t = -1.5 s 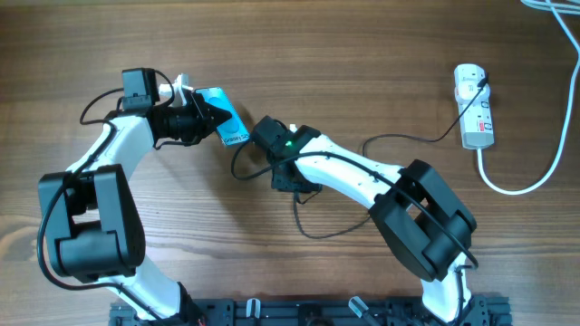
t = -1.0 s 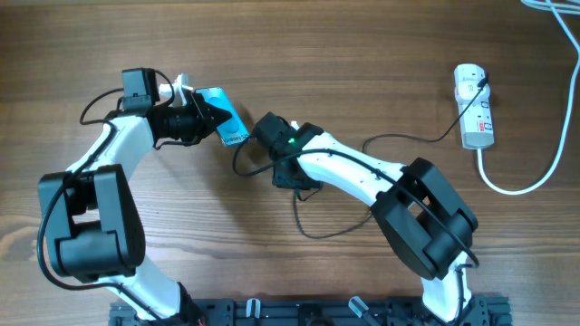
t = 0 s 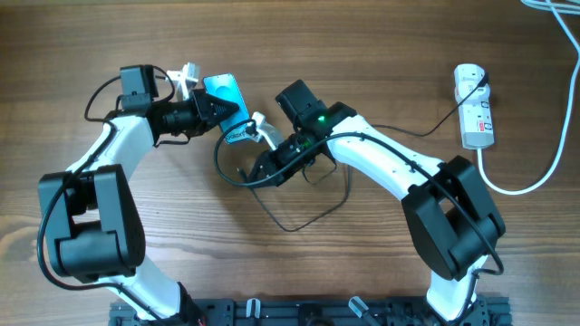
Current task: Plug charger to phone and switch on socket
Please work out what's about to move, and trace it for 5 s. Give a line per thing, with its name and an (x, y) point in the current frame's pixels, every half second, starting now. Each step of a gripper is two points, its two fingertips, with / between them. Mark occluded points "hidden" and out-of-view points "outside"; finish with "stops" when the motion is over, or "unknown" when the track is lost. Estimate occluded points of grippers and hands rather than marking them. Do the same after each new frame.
black charger cable: (349, 163) (350, 160) (351, 156) (352, 152) stops
robot's right gripper: (248, 185)/(249, 185) (243, 180)/(243, 179) (251, 168)/(251, 168) (245, 164)/(245, 164) (249, 166)/(249, 166) (246, 162)/(247, 162) (248, 160)/(248, 160) (250, 157)/(250, 157) (247, 154)/(247, 154) (241, 149)/(242, 149) (233, 139)/(245, 135)

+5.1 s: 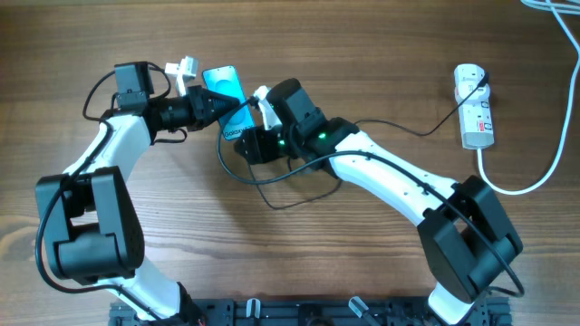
smartphone with turquoise screen: (227, 102) (233, 104) (237, 105) (236, 105) (234, 102) (230, 98) (235, 102) (254, 114) (270, 134) (275, 147) (275, 148)
black charger cable: (352, 148) (352, 148) (352, 149) (352, 148) (352, 147) (352, 146) (352, 147) (352, 153) (362, 161) (367, 166) (367, 166)
robot's left gripper: (236, 102)/(236, 102) (245, 105)/(245, 105) (247, 105)/(247, 105) (247, 105)/(247, 104) (244, 103)/(244, 103) (239, 98)/(239, 98) (244, 102)/(244, 102) (253, 111)/(253, 111) (270, 137)/(271, 136) (276, 146)/(277, 145) (275, 148)/(278, 147)
robot's right gripper: (236, 146)/(255, 140) (236, 171)/(260, 163) (244, 160)/(258, 156) (246, 158)/(254, 156) (247, 154)/(248, 154) (244, 147)/(244, 147) (233, 147)/(256, 140) (298, 125)/(339, 126) stops

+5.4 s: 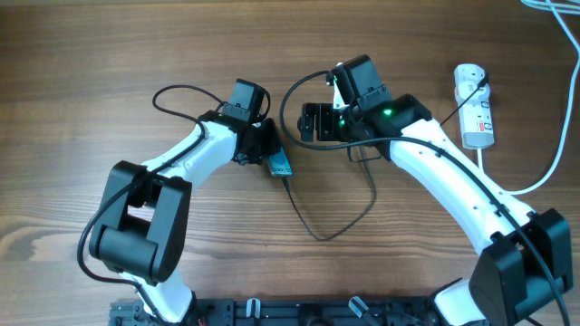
robot's left gripper: (272, 150)/(279, 146) (271, 150)/(279, 146) (269, 151)/(282, 145) (269, 151)/(282, 144) (266, 149)/(278, 143) (216, 149)/(245, 124) (216, 148)/(245, 123) (198, 127)/(224, 99) stops
robot's right gripper: (300, 124)/(341, 124) (300, 124)/(341, 124) (300, 124)/(341, 124) (300, 124)/(341, 124) (300, 124)/(341, 124) (300, 123)/(341, 123) (332, 64)/(379, 72) (485, 41)/(527, 73) (541, 77)/(574, 112) (497, 109)/(527, 140) (488, 102)/(517, 130)

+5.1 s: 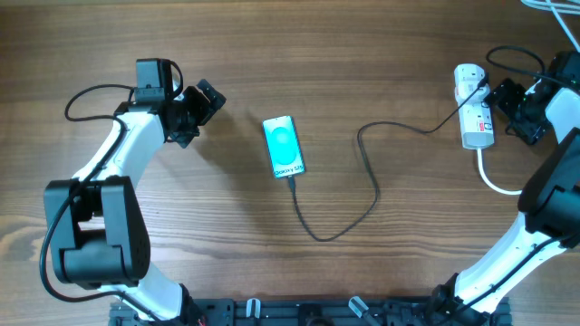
robot's right gripper: (487, 101)/(516, 129) (491, 106)/(522, 133) (502, 98)/(536, 123) (490, 106)/(523, 129) (487, 104)/(521, 127) (487, 105)/(520, 129) (484, 107)/(518, 129) (479, 107)/(514, 128) (489, 102)/(525, 124) (487, 103)/(521, 126) (483, 105)/(516, 128)

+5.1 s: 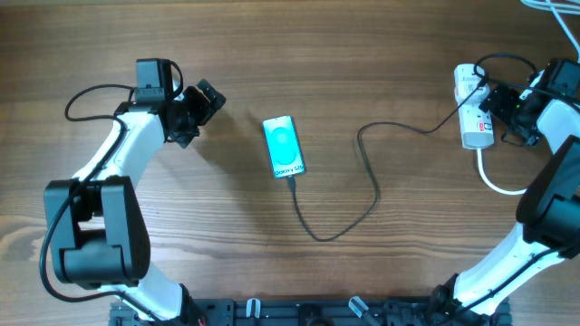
robot's left gripper: (198, 127)/(224, 99) (198, 127)/(224, 99) (198, 127)/(224, 99) (174, 92)/(202, 63) (174, 148)/(206, 130) (178, 192)/(210, 177) (154, 174)/(200, 172) stops
robot's right gripper: (483, 105)/(516, 128) (502, 90)/(544, 108) (501, 89)/(543, 108) (501, 89)/(543, 108) (501, 89)/(543, 108) (501, 89)/(543, 108) (501, 89)/(543, 108) (501, 89)/(543, 108) (501, 89)/(543, 108) (514, 62)/(564, 79) (418, 73)/(467, 64)

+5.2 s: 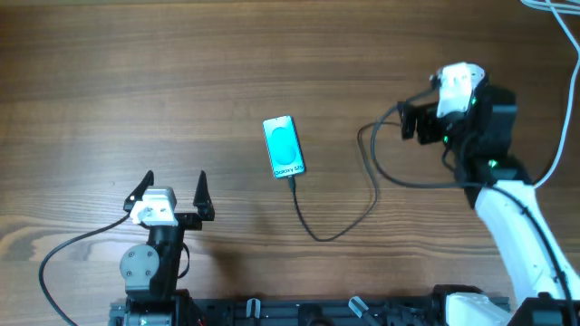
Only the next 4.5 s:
robot's right gripper: (400, 103)/(444, 92) (390, 161)/(431, 155) (392, 179)/(433, 171) (390, 179)/(435, 168) (398, 174)/(446, 162) stops

